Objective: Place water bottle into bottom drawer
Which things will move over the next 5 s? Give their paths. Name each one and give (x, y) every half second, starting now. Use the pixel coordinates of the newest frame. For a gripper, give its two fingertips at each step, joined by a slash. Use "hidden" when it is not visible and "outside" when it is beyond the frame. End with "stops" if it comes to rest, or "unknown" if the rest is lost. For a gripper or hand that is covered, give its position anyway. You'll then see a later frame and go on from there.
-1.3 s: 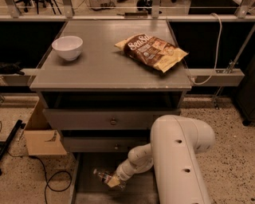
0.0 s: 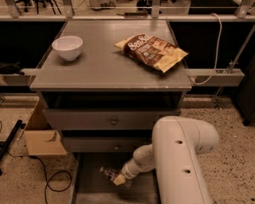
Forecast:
clear plastic water bottle: (117, 177) (119, 177) (119, 181) (118, 186) (117, 185) (117, 184) (117, 184) (119, 182) stops
robot gripper with yellow fingers: (115, 184)/(114, 178) (118, 184)/(117, 179) (118, 188)/(117, 182) (117, 192)/(116, 186) (116, 191)/(115, 185) (115, 190)/(114, 184) (115, 189)/(115, 183) (117, 188)/(117, 182) stops

